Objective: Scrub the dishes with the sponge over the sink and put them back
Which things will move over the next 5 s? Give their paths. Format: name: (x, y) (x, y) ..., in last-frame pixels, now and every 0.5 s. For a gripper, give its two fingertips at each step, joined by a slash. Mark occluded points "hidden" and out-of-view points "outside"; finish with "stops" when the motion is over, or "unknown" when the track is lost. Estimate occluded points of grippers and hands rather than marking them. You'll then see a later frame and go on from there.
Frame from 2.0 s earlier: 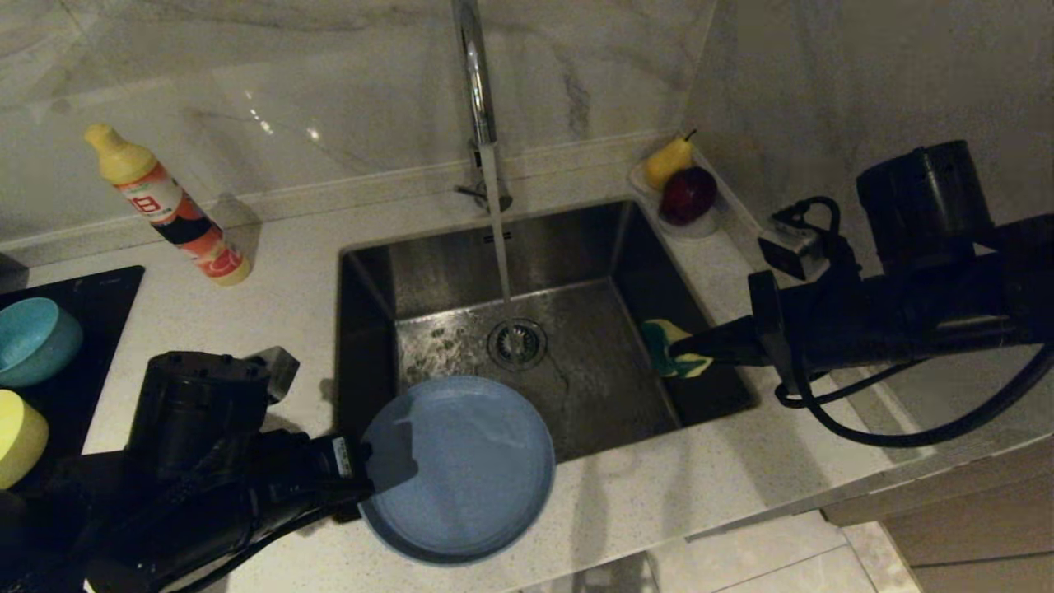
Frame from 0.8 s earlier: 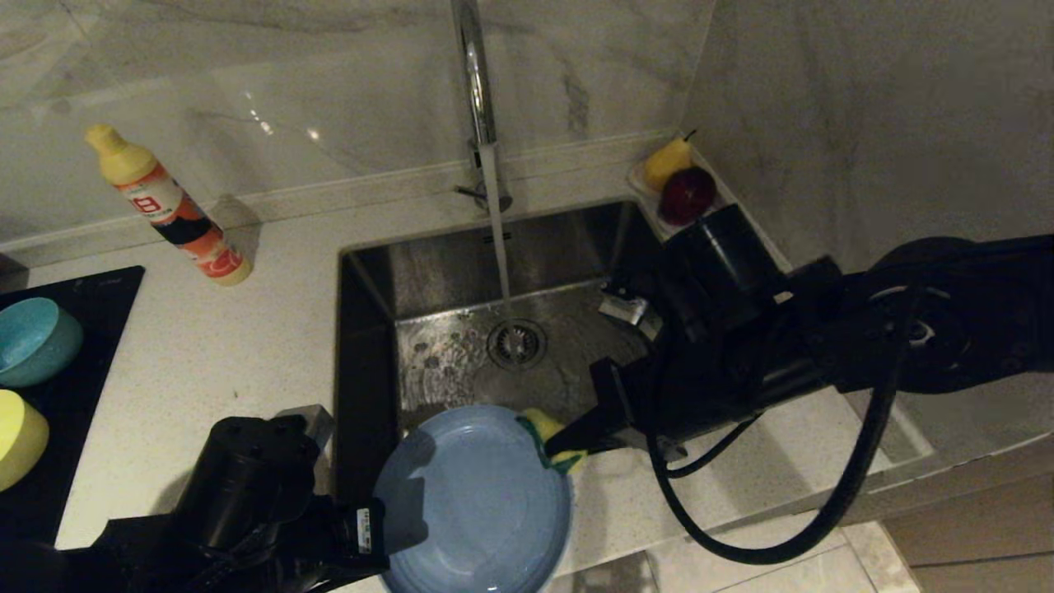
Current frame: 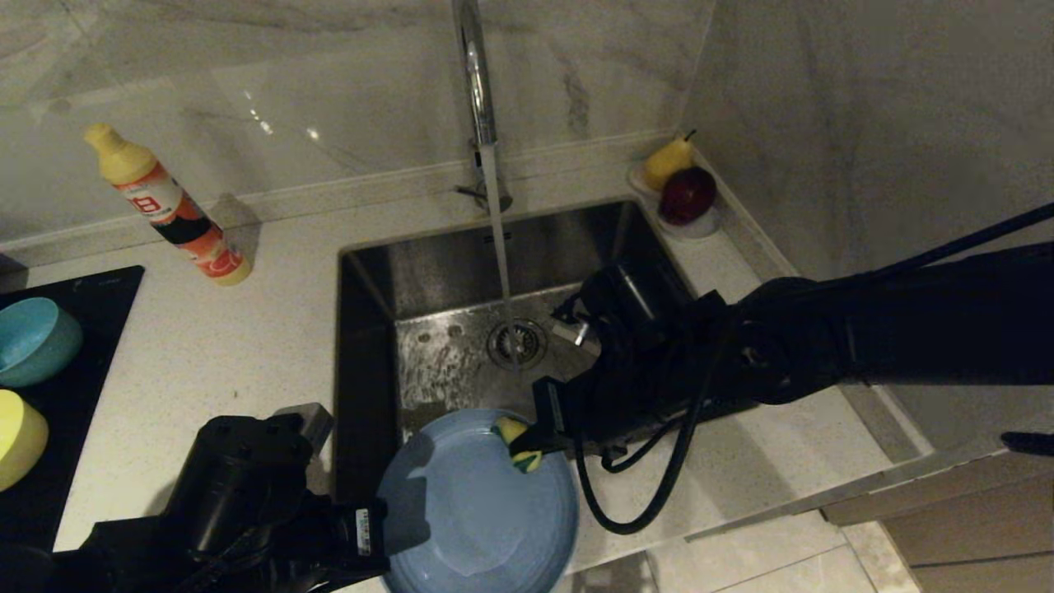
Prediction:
blue plate: (478, 506) (482, 509) (486, 519) (490, 524) (487, 524) stops
yellow and green sponge: (519, 443) (502, 451) (473, 477) (459, 493) (461, 488) (482, 462) (506, 464) (543, 492) (488, 500) (455, 536) (450, 557)
robot's left gripper: (378, 511)/(379, 510) (383, 513)/(384, 513) (386, 522)/(387, 522) (389, 522)/(391, 522) (387, 525)/(388, 525) (382, 529)/(383, 528) stops
robot's right gripper: (513, 451)/(514, 452) (494, 460)/(496, 461) (458, 484)/(460, 484) (451, 507)/(452, 507) (454, 511)/(456, 511) (487, 464)/(489, 465) (512, 471)/(514, 471) (538, 508)/(540, 509) (472, 504)/(474, 504) (443, 564)/(445, 564) (445, 585)/(447, 585)

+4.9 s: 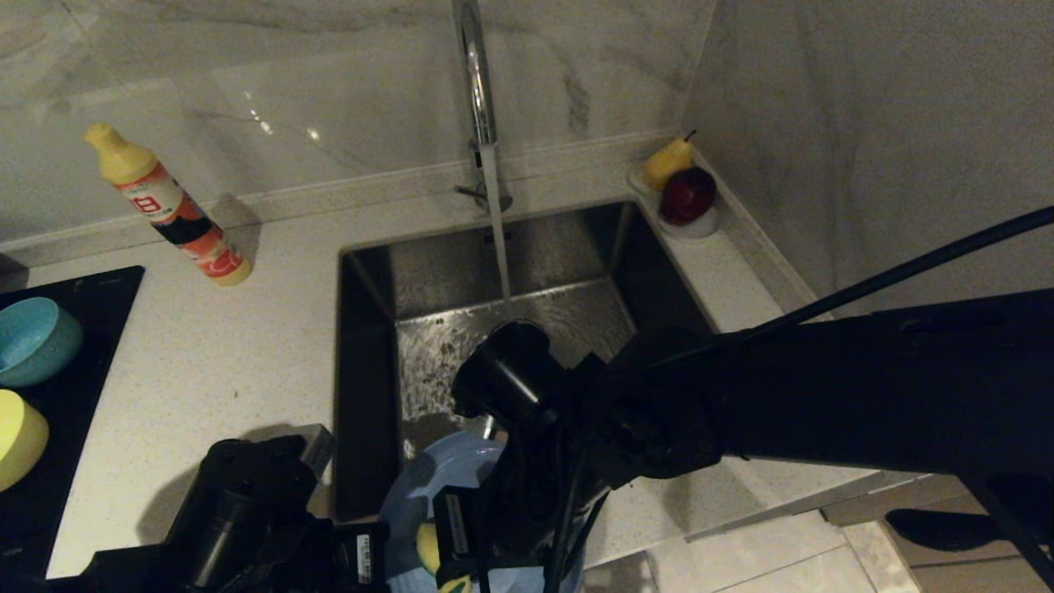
yellow and green sponge: (445, 560) (464, 550) (487, 539) (511, 528) (538, 525) (556, 511) (508, 494) (476, 507) (474, 508) (494, 478) (530, 488)
robot's right gripper: (439, 582)/(441, 582) (477, 575)/(479, 575) (503, 539)/(505, 539) (524, 536)/(525, 536) (552, 552)/(554, 552) (564, 535)/(566, 536) (505, 501)/(506, 502) (459, 530)/(461, 530) (478, 522)/(479, 523) (503, 476)/(504, 477) (535, 492)/(537, 493)

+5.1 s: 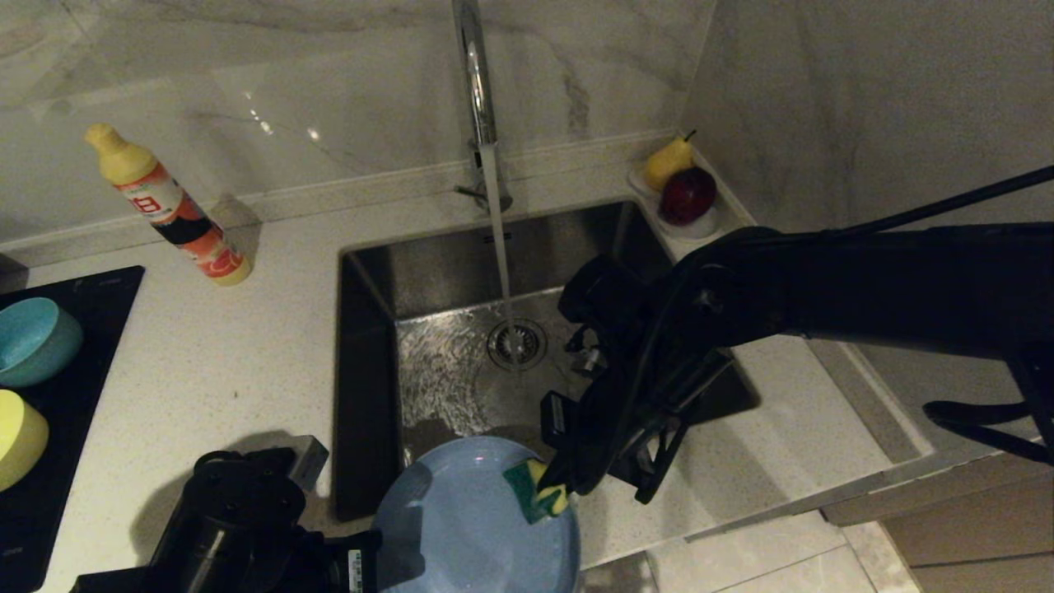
blue plate: (476, 537) (470, 509) (463, 473) (467, 389) (484, 336) (485, 323) (461, 324) (438, 326) (406, 310) (366, 281) (349, 278)
yellow and green sponge: (535, 489) (581, 428) (636, 363) (732, 328) (792, 349) (811, 378) (808, 399) (805, 421) (807, 442) (812, 461) (815, 473)
robot's left gripper: (372, 539)/(373, 539) (367, 528)/(368, 528) (358, 469)/(359, 469) (362, 374)/(363, 374) (392, 337)/(393, 337) (429, 321)/(430, 321) (450, 336)/(451, 336) (399, 335)/(400, 334) (312, 309)/(313, 309) (260, 255)/(261, 255) (260, 247)/(262, 247)
robot's right gripper: (541, 496)/(542, 497) (567, 476)/(569, 477) (635, 367)/(637, 368) (747, 304)/(749, 305) (808, 352)/(810, 354) (819, 387)/(820, 388) (820, 405)/(821, 406) (807, 424)/(808, 426) (815, 462)/(816, 463) (821, 480)/(822, 481) (820, 480)/(821, 481)

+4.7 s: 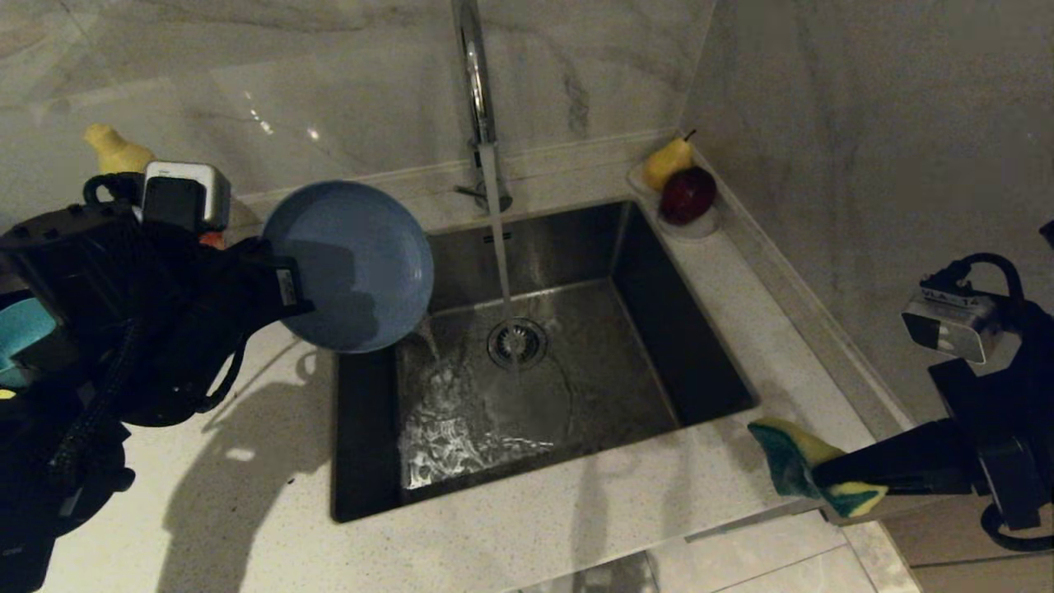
blue plate: (348, 267) (350, 288) (362, 310) (277, 318) (179, 377) (169, 395) (172, 406) (174, 418) stops
yellow and green sponge: (815, 469) (815, 477) (821, 489) (825, 506) (819, 506) (821, 508) (825, 511) (828, 514) (832, 495) (835, 477) (841, 472)
robot's left gripper: (259, 246)/(261, 246) (261, 250)/(263, 250) (272, 297)/(273, 296) (173, 328)/(174, 328) (50, 400)/(52, 399) (24, 442)/(25, 441) (45, 435)/(47, 434) (32, 445)/(66, 423) (2, 402)/(79, 355) (109, 311)/(188, 272) (219, 262)/(262, 250)
robot's right gripper: (821, 479)/(822, 480) (820, 485)/(821, 486) (827, 504)/(829, 505) (832, 519)/(834, 521) (826, 517)/(827, 518) (823, 521)/(825, 522) (828, 526)/(829, 527) (835, 527)/(836, 528) (840, 507)/(842, 508) (843, 485)/(845, 486) (846, 485)/(848, 486)

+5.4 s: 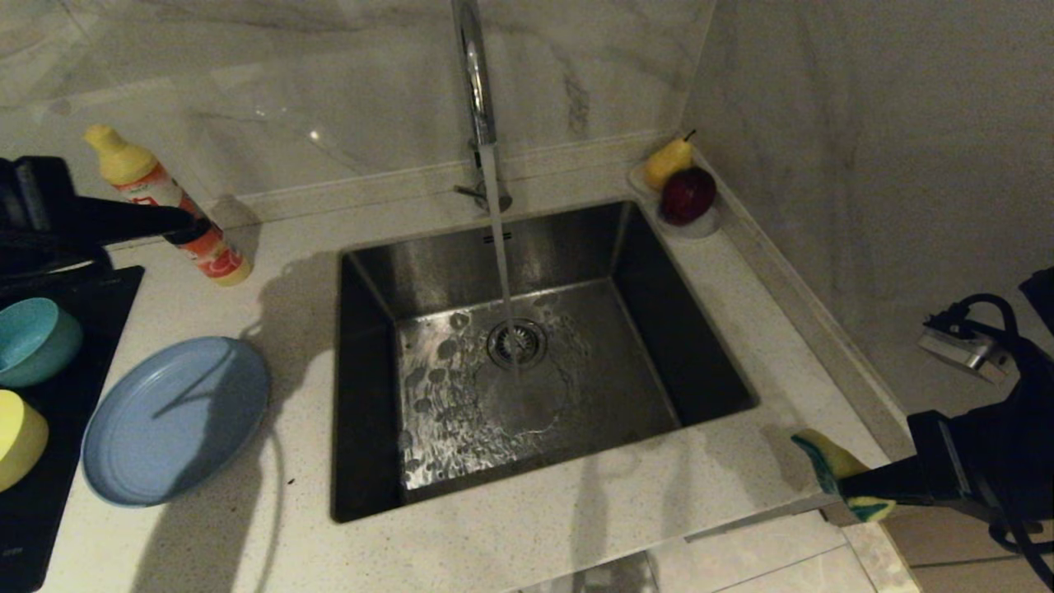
yellow and green sponge: (840, 476) (854, 479) (863, 471) (871, 463) (879, 455) (866, 443) (850, 429) (813, 400) (784, 381) (770, 375) (759, 365)
robot's left gripper: (184, 218)/(185, 218) outside outside outside outside outside stops
robot's right gripper: (845, 490)/(847, 490) (858, 497)/(860, 498) (865, 501)/(866, 502) (868, 495)/(870, 496) (885, 475)/(887, 475) (887, 476)/(889, 476) (861, 452)/(863, 452) (828, 423)/(829, 422) (794, 409)/(796, 408) (782, 399)/(783, 398) (771, 387)/(772, 386)

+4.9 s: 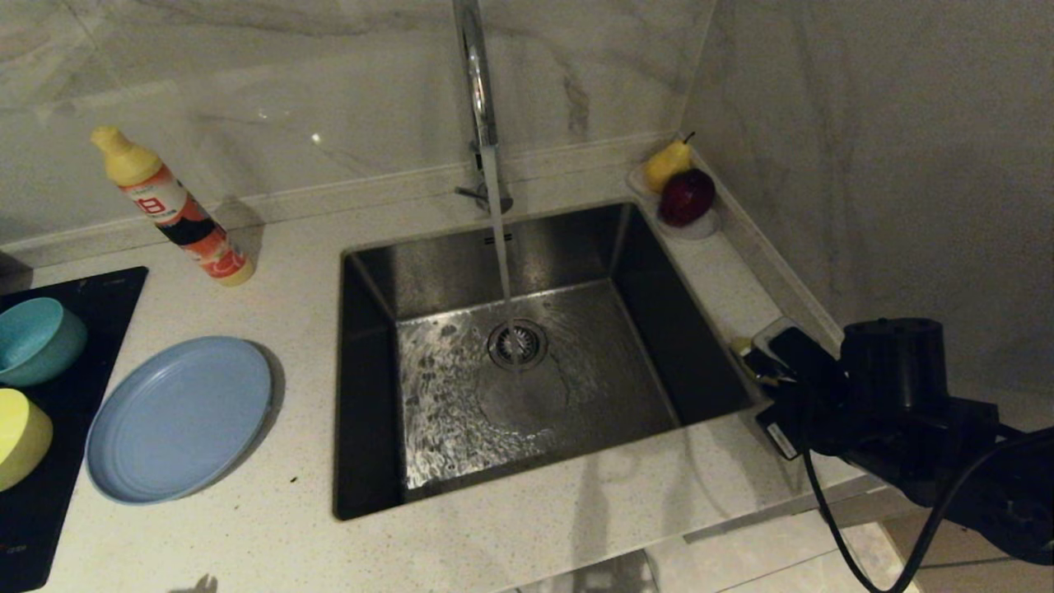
yellow and green sponge: (759, 366) (758, 361) (757, 361) (756, 361) (747, 365) (682, 398) (641, 418) stops
robot's right gripper: (769, 388)/(771, 387) (773, 381)/(775, 380) (771, 375)/(772, 374) (773, 379)/(774, 378) (760, 392)/(786, 374) (750, 400)/(801, 364) (742, 369)/(807, 328) (763, 327)/(810, 300) (879, 310)/(882, 309) outside outside

